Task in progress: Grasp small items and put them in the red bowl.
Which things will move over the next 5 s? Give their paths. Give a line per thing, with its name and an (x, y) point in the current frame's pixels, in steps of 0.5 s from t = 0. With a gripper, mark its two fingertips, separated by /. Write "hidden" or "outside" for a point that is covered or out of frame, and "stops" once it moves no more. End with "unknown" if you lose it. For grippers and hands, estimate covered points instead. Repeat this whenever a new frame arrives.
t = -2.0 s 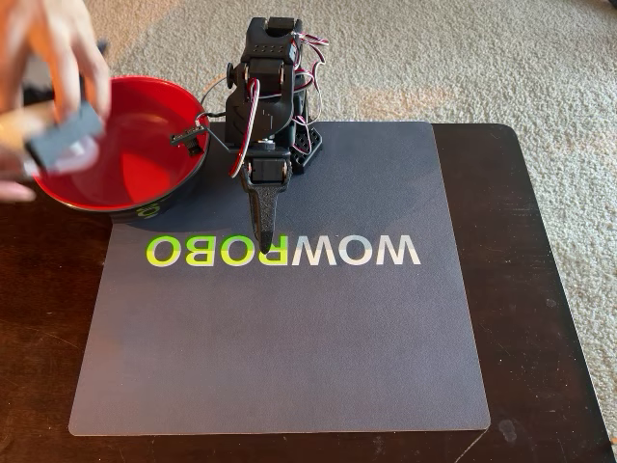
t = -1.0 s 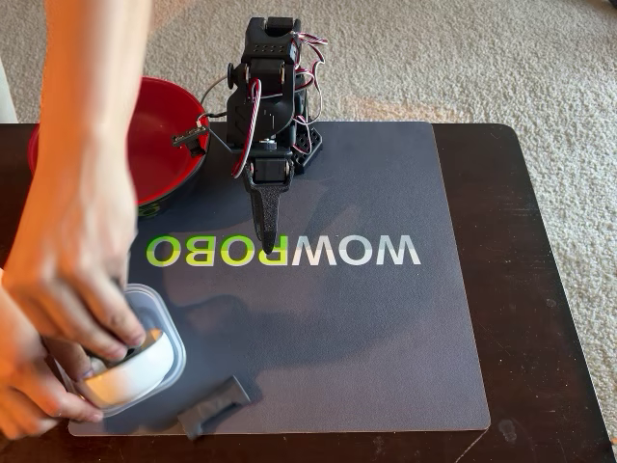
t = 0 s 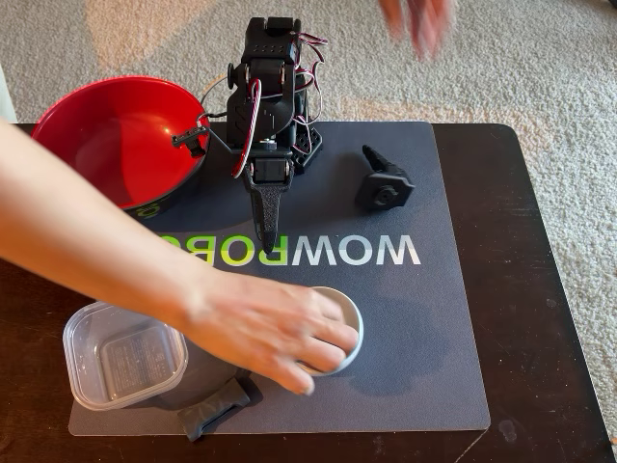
small white bowl: (319, 331) (320, 331) (320, 331) (320, 331) (320, 331) (320, 331) (320, 331) (319, 330) (314, 330) (286, 304) (224, 233)
black robot gripper: (269, 255)/(265, 242) (269, 255)/(265, 242) (269, 255)/(265, 242) (281, 254)/(270, 243) (309, 242)/(272, 240) (324, 244)/(269, 245) (321, 289)/(279, 275) (308, 319)/(280, 297) (291, 321)/(277, 305) (269, 285)/(263, 276) (219, 211)/(216, 200)

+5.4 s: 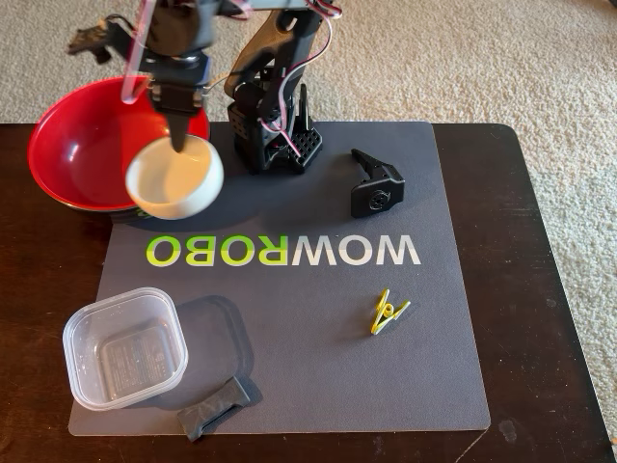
small white bowl: (174, 176) (160, 171) (146, 165) (142, 164) stops
clear plastic container: (125, 348) (125, 348) (125, 348) (125, 348) (125, 348) (119, 328) (75, 308) (95, 232) (115, 156) (106, 158) (97, 159)
black robot gripper: (178, 151)/(179, 140) (161, 150)/(169, 133) (143, 148)/(158, 126) (138, 161)/(155, 135) (108, 309)/(113, 264) (112, 311)/(104, 298) (67, 267)/(69, 256) (108, 205)/(114, 190) (150, 144)/(159, 123) (149, 217)/(153, 188) (148, 291)/(148, 252)

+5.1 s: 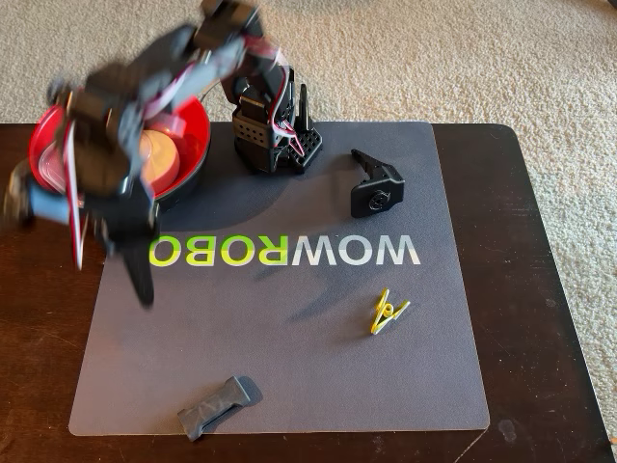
dark gray rectangular piece: (213, 408) (213, 408) (213, 408) (166, 376) (127, 204) (149, 119) (154, 121) (159, 123) stops
black robot gripper: (148, 306)/(147, 265) (197, 418)/(180, 373) (232, 420)/(211, 392) (174, 385)/(166, 367) (130, 215)/(134, 199) (158, 133)/(163, 117) (167, 140)/(174, 120) (177, 146)/(185, 123) (229, 183)/(220, 159) (347, 264)/(294, 243) (393, 296)/(350, 275)

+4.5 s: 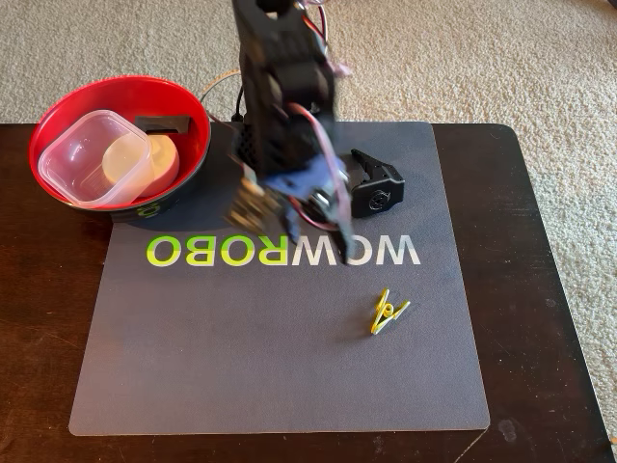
yellow clothespin: (388, 312) (388, 312) (385, 310) (372, 302) (344, 273) (244, 172) (176, 113) (149, 161) stops
black robot gripper: (347, 264)/(294, 243) (393, 296)/(350, 275) (386, 325)/(359, 300) (368, 313)/(362, 300) (340, 280)/(335, 269) (234, 167)/(236, 160) (157, 112)/(164, 102) (130, 130)/(150, 103) (229, 173)/(205, 151) (300, 181)/(259, 173) (352, 166)/(312, 179)

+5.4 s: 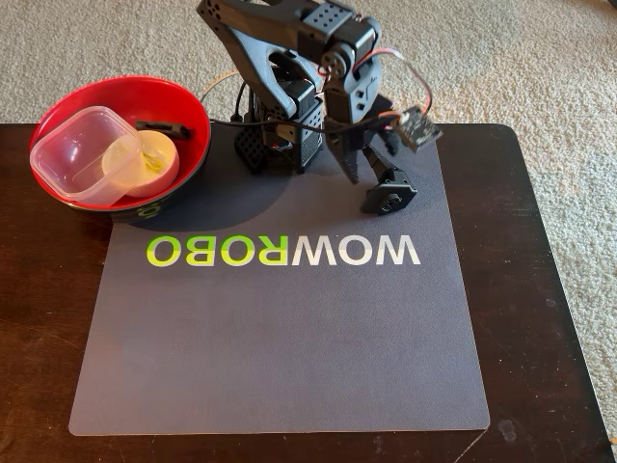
yellow clothespin: (148, 158) (148, 158) (148, 158) (148, 158) (148, 158) (148, 158) (148, 158) (134, 162) stops
black plastic mount: (389, 185) (387, 183) (374, 216) (319, 236) (262, 201) (203, 152) (145, 102) (146, 127) stops
black robot gripper: (393, 154)/(355, 183) (413, 151)/(378, 180) (373, 191)/(363, 196) (343, 218)/(335, 220) (287, 197)/(283, 193) (224, 164)/(226, 154) (161, 131)/(169, 115) (156, 180)/(163, 145) (166, 225)/(171, 190) (179, 269)/(183, 239) (192, 313)/(195, 287)

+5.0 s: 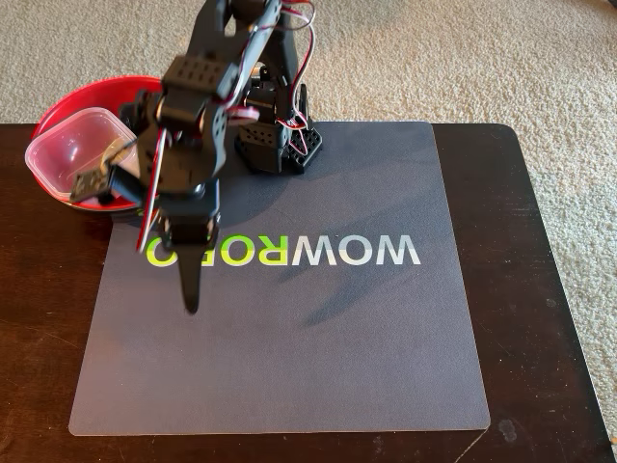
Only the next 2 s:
black robot gripper: (192, 313)/(195, 287) (229, 311)/(227, 288) (262, 305)/(255, 284) (270, 299)/(265, 281) (257, 307)/(255, 287)

